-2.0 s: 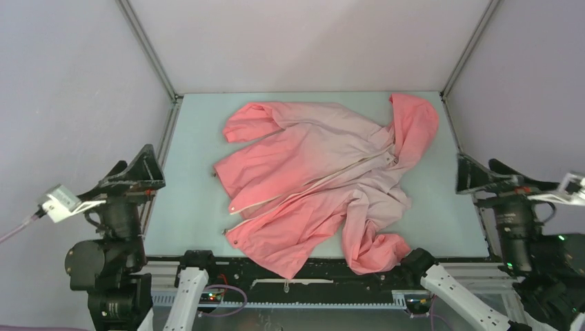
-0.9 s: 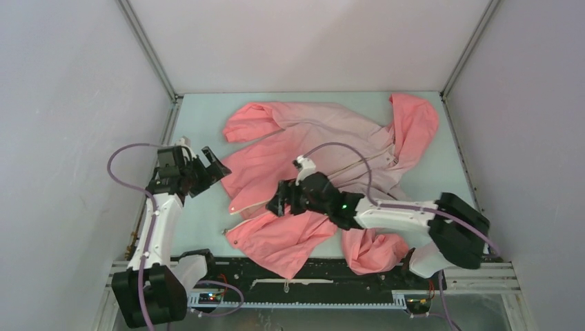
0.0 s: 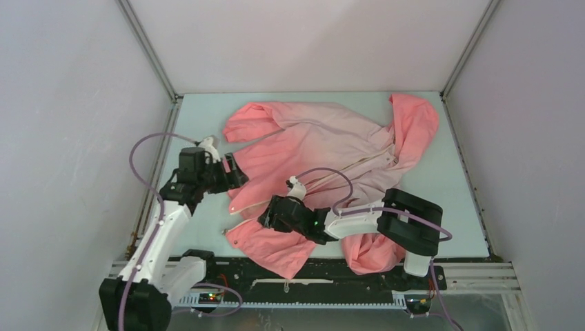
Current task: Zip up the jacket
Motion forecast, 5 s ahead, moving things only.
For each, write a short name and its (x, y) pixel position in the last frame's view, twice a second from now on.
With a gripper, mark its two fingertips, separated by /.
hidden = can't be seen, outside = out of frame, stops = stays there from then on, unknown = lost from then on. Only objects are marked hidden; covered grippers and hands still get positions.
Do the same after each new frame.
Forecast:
robot's left gripper: (229, 183)/(246, 178) (253, 202)/(272, 207) (257, 210)/(273, 215) (221, 172)/(244, 171) (215, 175)/(237, 170) (223, 188)/(244, 180) (235, 196)/(250, 186) (260, 211)/(270, 207) (261, 211)/(275, 209) (260, 218)/(272, 217) (267, 221)/(267, 221)
robot's right gripper: (260, 220)/(270, 222) (265, 232)/(272, 228) (266, 227)/(273, 222) (267, 232)/(271, 217) (256, 228)/(255, 214) (253, 226)/(253, 214) (263, 219)/(263, 219) (273, 222)/(273, 222) (275, 223)/(275, 223) (276, 222)/(276, 222) (274, 221)/(273, 214)

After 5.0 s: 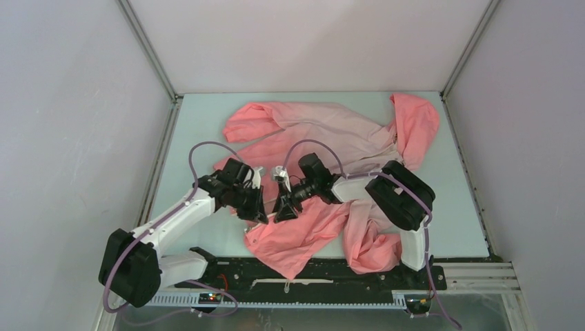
robot's left gripper: (267, 221)/(267, 221) (276, 217)/(276, 217) (282, 213)/(282, 213) (282, 210)/(282, 210) (283, 211)/(283, 211) (282, 211)/(282, 211) (262, 199)/(273, 198) (220, 196)/(235, 186) (230, 191)/(247, 193) (237, 198)/(249, 202) (248, 194)/(248, 194)
robot's right gripper: (274, 221)/(273, 214) (282, 218)/(295, 202) (273, 231)/(286, 218) (268, 223)/(276, 217) (270, 220)/(273, 218) (268, 221)/(271, 219) (265, 225)/(265, 225) stops

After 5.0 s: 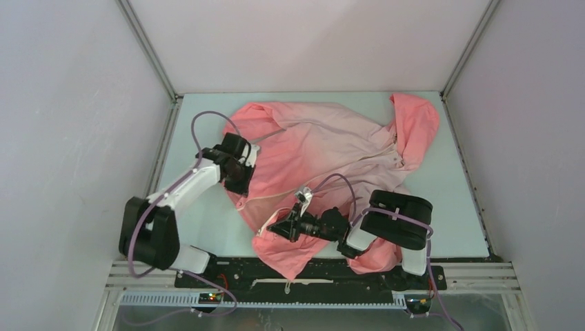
robot's left gripper: (247, 195)/(247, 195) (264, 195)/(264, 195) (266, 191)/(266, 191) stops
robot's right gripper: (267, 226)/(267, 226) (267, 222)/(267, 222) (270, 219)/(270, 219) (273, 216)/(273, 216) (275, 212)/(275, 212) stops

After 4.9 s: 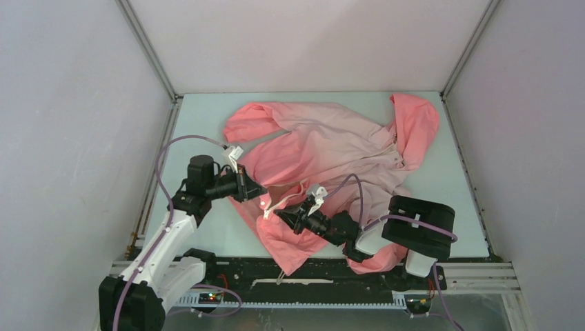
robot's left gripper: (266, 189)/(266, 189) (266, 188)/(266, 188) (266, 188)/(266, 188) (267, 190)/(267, 190) (268, 190)/(268, 190) (267, 189)/(267, 189) (266, 189)/(266, 189) (265, 191)/(265, 191) (265, 195)/(265, 195) (266, 196)/(266, 196) (253, 193)/(263, 193)

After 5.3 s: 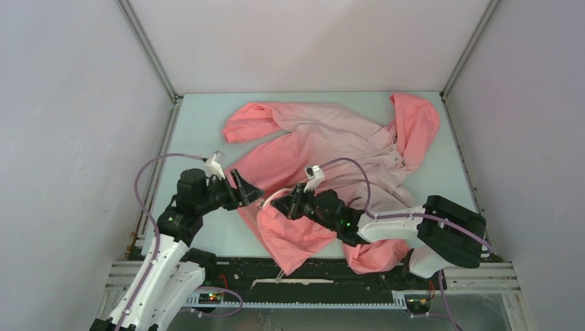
robot's left gripper: (251, 194)/(263, 191) (248, 204)/(258, 192) (256, 200)/(259, 193) (258, 197)/(258, 197) (260, 196)/(260, 196) (260, 199)/(260, 199) (262, 200)/(262, 200) (262, 200)/(262, 200) (261, 202)/(262, 201) (261, 204)/(264, 202) (247, 201)/(254, 197)
robot's right gripper: (272, 202)/(272, 202) (273, 202)/(273, 202) (273, 201)/(273, 201) (273, 200)/(273, 200) (273, 195)/(273, 195) (271, 193)/(271, 193) (270, 192)/(270, 192) stops

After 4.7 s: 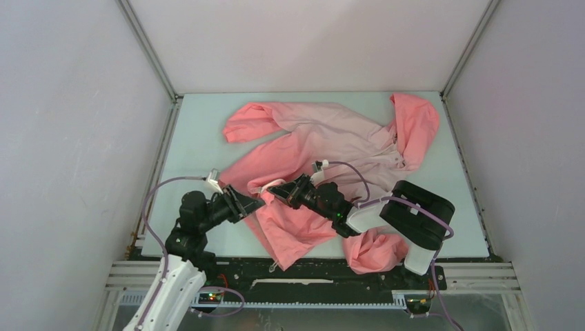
robot's left gripper: (259, 204)/(263, 201) (239, 196)/(249, 189) (249, 195)/(253, 186) (252, 190)/(254, 185) (254, 189)/(254, 189) (253, 195)/(253, 195) (251, 198)/(251, 198) (247, 206)/(247, 206) (248, 212)/(248, 212) stops
robot's right gripper: (269, 188)/(269, 188) (269, 187)/(269, 187) (269, 187)/(269, 187) (269, 186)/(269, 186) (269, 188)/(269, 188) (269, 189)/(269, 189) (268, 191)/(275, 196) (269, 231)/(278, 210) (255, 222)/(257, 207) (249, 221)/(251, 208) (252, 223)/(253, 212)

